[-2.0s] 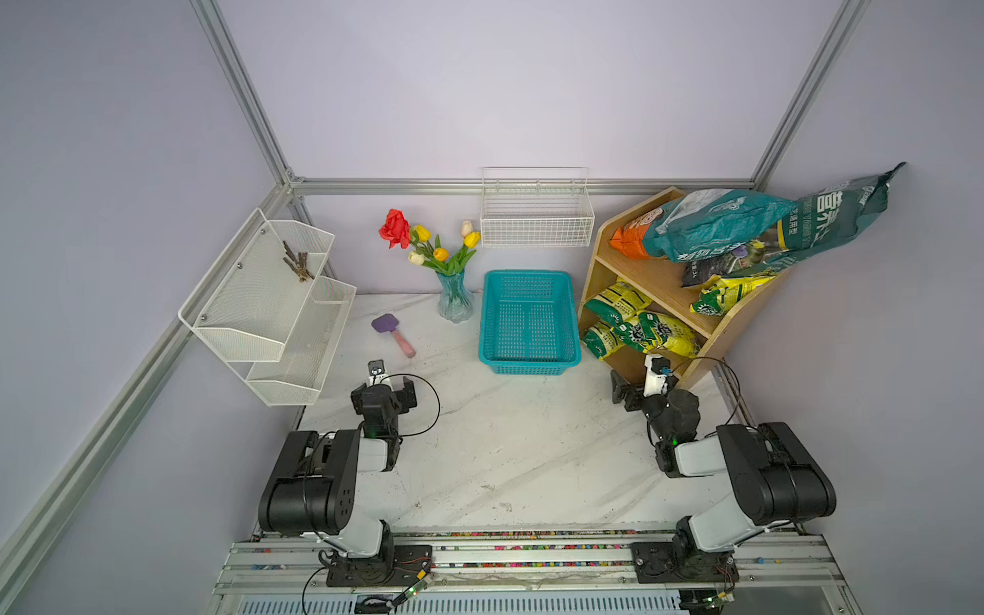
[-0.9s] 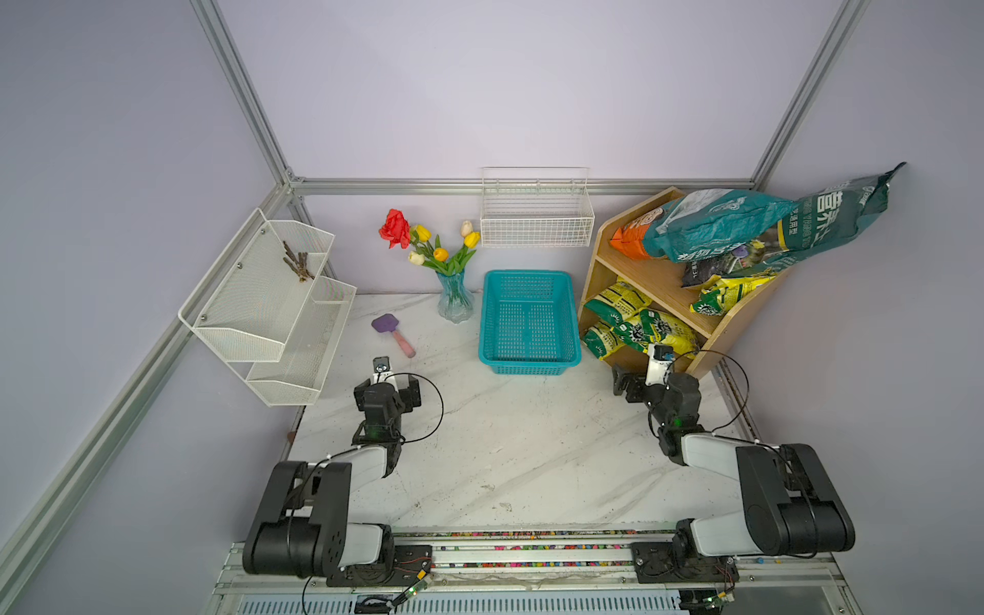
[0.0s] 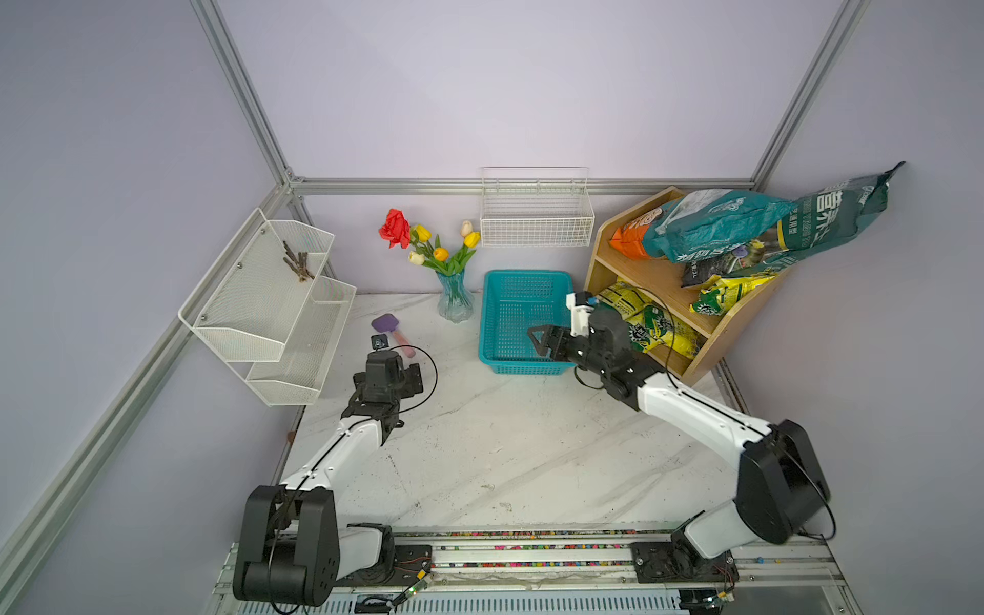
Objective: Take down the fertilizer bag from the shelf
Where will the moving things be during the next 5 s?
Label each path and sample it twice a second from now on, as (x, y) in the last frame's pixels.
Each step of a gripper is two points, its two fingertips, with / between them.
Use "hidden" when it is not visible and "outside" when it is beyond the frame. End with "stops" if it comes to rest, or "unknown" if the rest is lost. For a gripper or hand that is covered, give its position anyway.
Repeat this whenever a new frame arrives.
teal plastic basket: (529, 321) (529, 321) (531, 321) (534, 331) (538, 348) (531, 372) (520, 392) (513, 400) (505, 408) (498, 400) (495, 395)
left gripper: (360, 374)/(415, 364) (349, 375)/(406, 361) (345, 377)/(401, 360) (343, 378)/(400, 360) (343, 378)/(400, 360) (347, 378)/(404, 361) (354, 378)/(408, 361) (357, 377)/(409, 360) (361, 375)/(410, 360) (364, 376)/(413, 362) (419, 385)/(439, 366)
right gripper: (540, 354)/(529, 329) (474, 363)/(469, 338) (475, 366)/(470, 343) (485, 387)/(479, 365) (501, 420)/(494, 399) (532, 423)/(529, 399) (558, 412)/(561, 386) (563, 410)/(567, 386) (568, 409)/(573, 386) (557, 386)/(559, 363) (573, 359)/(574, 334)

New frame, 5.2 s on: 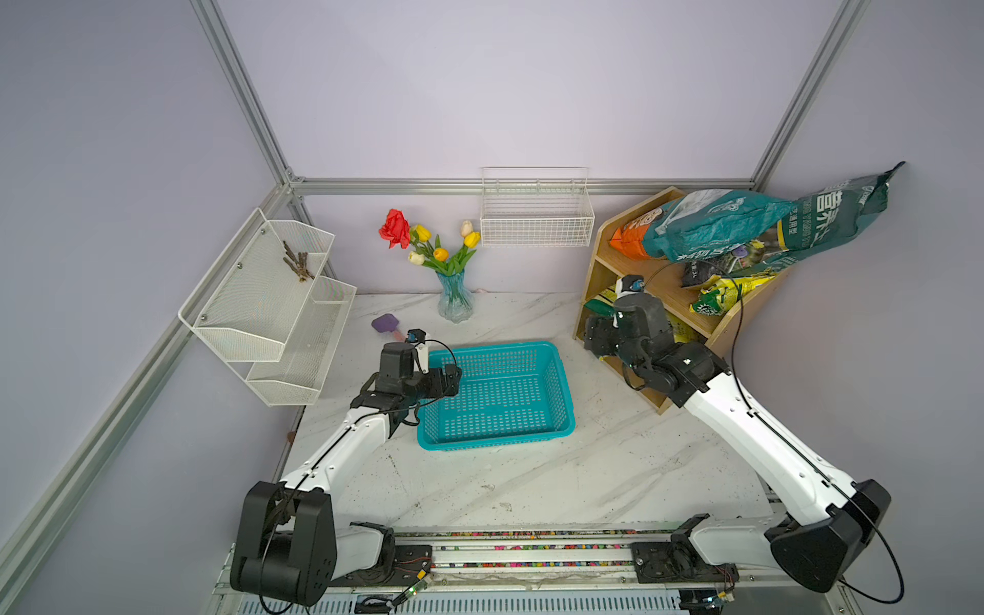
teal and orange bag: (700, 224) (700, 224) (698, 221) (687, 216) (637, 223) (537, 292) (456, 367) (441, 366) (437, 375) (442, 378) (445, 385)
left gripper: (454, 391)/(457, 367) (465, 384)/(471, 359) (463, 377)/(469, 350) (457, 371)/(462, 343) (453, 369)/(457, 341) (428, 373)/(425, 346) (398, 378)/(383, 354) (401, 377)/(385, 354) (395, 378)/(379, 355) (389, 380)/(372, 358) (412, 371)/(401, 347)
right gripper: (587, 349)/(589, 321) (625, 286)/(635, 255) (643, 261)/(657, 236) (647, 254)/(661, 236) (626, 261)/(636, 240) (549, 320)/(556, 300) (468, 389)/(477, 374) (437, 402)/(449, 386) (417, 424)/(440, 391) (424, 413)/(458, 357) (502, 352)/(530, 305)

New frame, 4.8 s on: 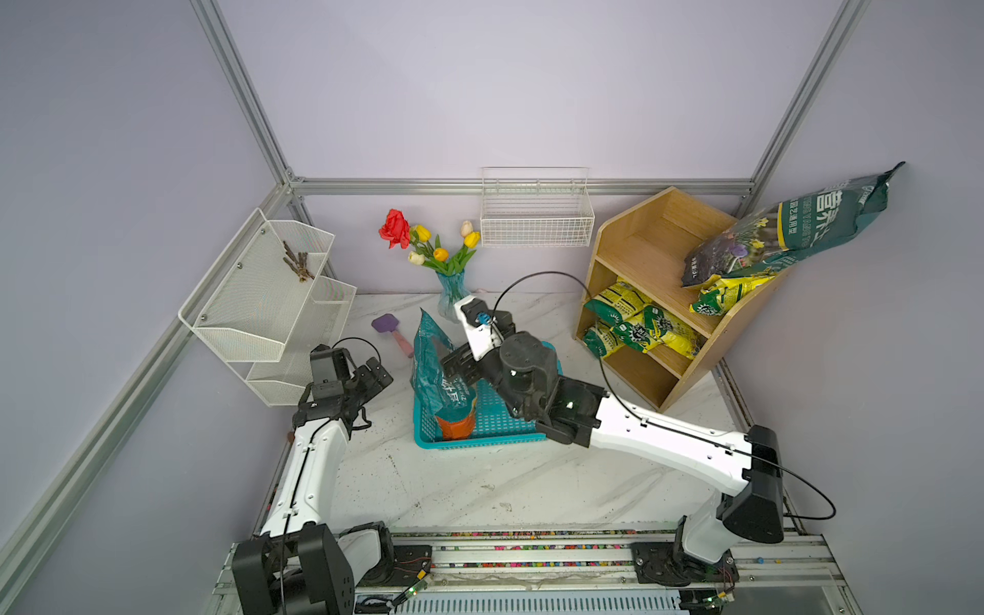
large dark green soil bag: (790, 232) (790, 232) (790, 232) (790, 232) (781, 222) (742, 216) (650, 269) (557, 321) (497, 354) (485, 357) (484, 361)
left gripper: (392, 380)/(375, 358) (441, 358)/(440, 330) (474, 346)/(484, 315) (472, 347)/(482, 315) (469, 347)/(478, 315) (465, 351)/(472, 319) (454, 356)/(455, 323) (442, 360)/(439, 327) stops
right gripper: (444, 367)/(475, 315) (589, 329)/(613, 290) (706, 297)/(728, 267) (748, 263)/(775, 233) (742, 246)/(765, 220) (712, 255)/(731, 236) (634, 302)/(650, 283) (557, 349)/(568, 331) (502, 383)/(513, 367) (482, 400)/(497, 385) (475, 418)/(498, 403)

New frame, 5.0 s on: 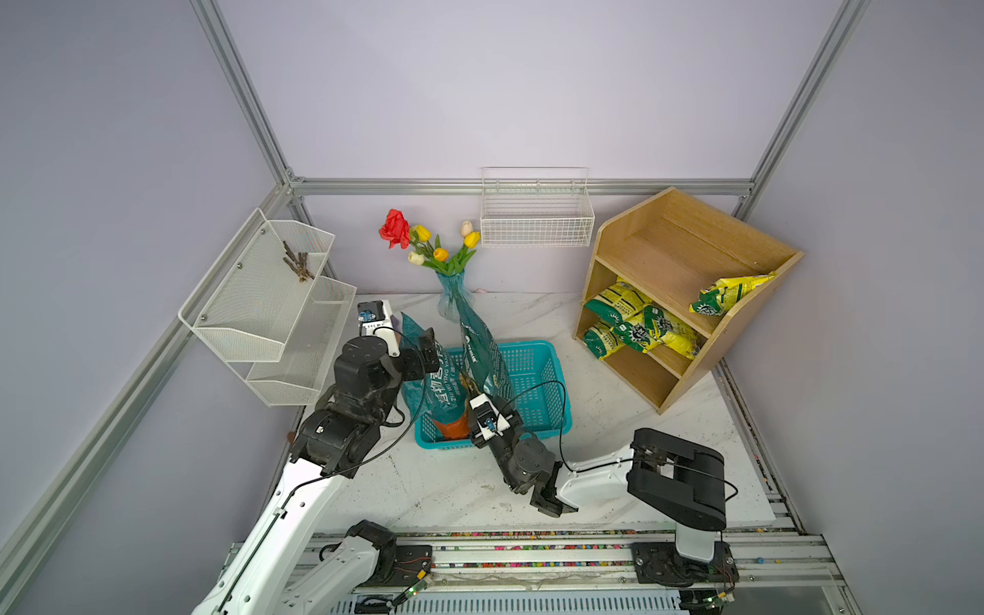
large dark green soil bag: (484, 361) (486, 366) (547, 369) (551, 369) (552, 369) (541, 369) (505, 370) (482, 377) (478, 378) (484, 378) (476, 383)
left gripper: (438, 366)/(432, 331) (438, 366)/(432, 331) (450, 369)/(447, 335) (471, 381)/(475, 349) (474, 385)/(479, 354) (464, 383)/(465, 351) (459, 370)/(457, 335) (456, 363)/(453, 328) (464, 362)/(462, 326) (475, 353)/(477, 317) (483, 346)/(486, 312)
right gripper: (475, 418)/(498, 403) (475, 421)/(523, 384) (517, 341)/(509, 292) (574, 333)/(577, 300) (592, 338)/(600, 317) (571, 342)/(578, 326) (515, 348)/(516, 331) (460, 363)/(460, 344) (453, 362)/(453, 346) (487, 360)/(487, 345) (474, 381)/(474, 366)

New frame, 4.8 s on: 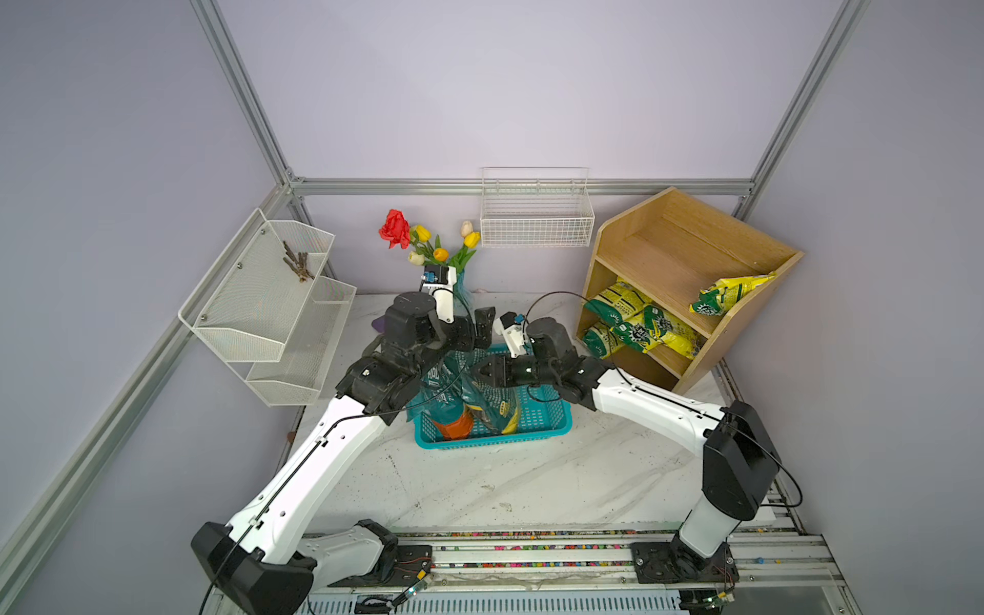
yellow and green fertilizer bag: (727, 292) (727, 292) (727, 292) (727, 292) (727, 292) (727, 292) (716, 287) (659, 286) (594, 324) (542, 361) (524, 369)
left gripper: (489, 343)/(494, 309) (474, 350)/(475, 318) (462, 356)/(460, 326) (464, 361)/(462, 331) (475, 360)/(472, 331) stops
right gripper: (475, 380)/(475, 364) (472, 383)/(473, 369) (490, 368)/(489, 350) (590, 296)/(582, 258) (663, 288)/(667, 252) (667, 306)/(668, 279) (677, 308)/(678, 290) (653, 303)/(655, 286) (600, 331)/(601, 317) (550, 361)/(550, 349) (533, 358)/(532, 345)

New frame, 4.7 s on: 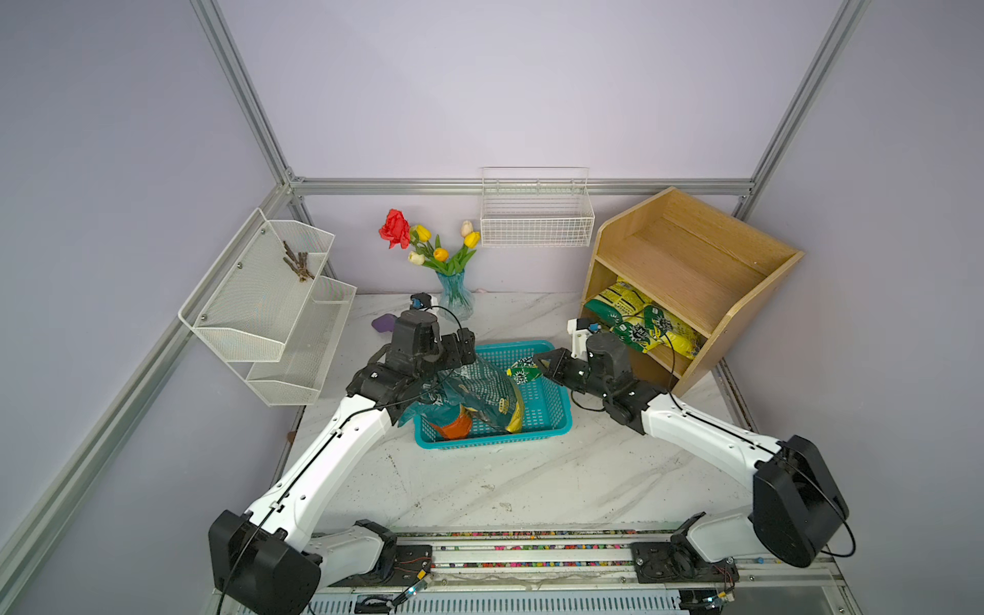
yellow and green fertilizer bag: (618, 303) (618, 303) (618, 303) (618, 303) (618, 303) (618, 303) (617, 303) (612, 303) (596, 303) (578, 322) (555, 374)
right gripper: (537, 367)/(537, 357) (531, 352)/(528, 337) (525, 337)/(520, 318) (563, 343)/(555, 317) (564, 343)/(553, 320) (586, 330)/(574, 309) (589, 321)/(580, 306) (583, 321)/(575, 307) (579, 320)/(573, 305) (574, 333)/(571, 318) (559, 369)/(562, 355)

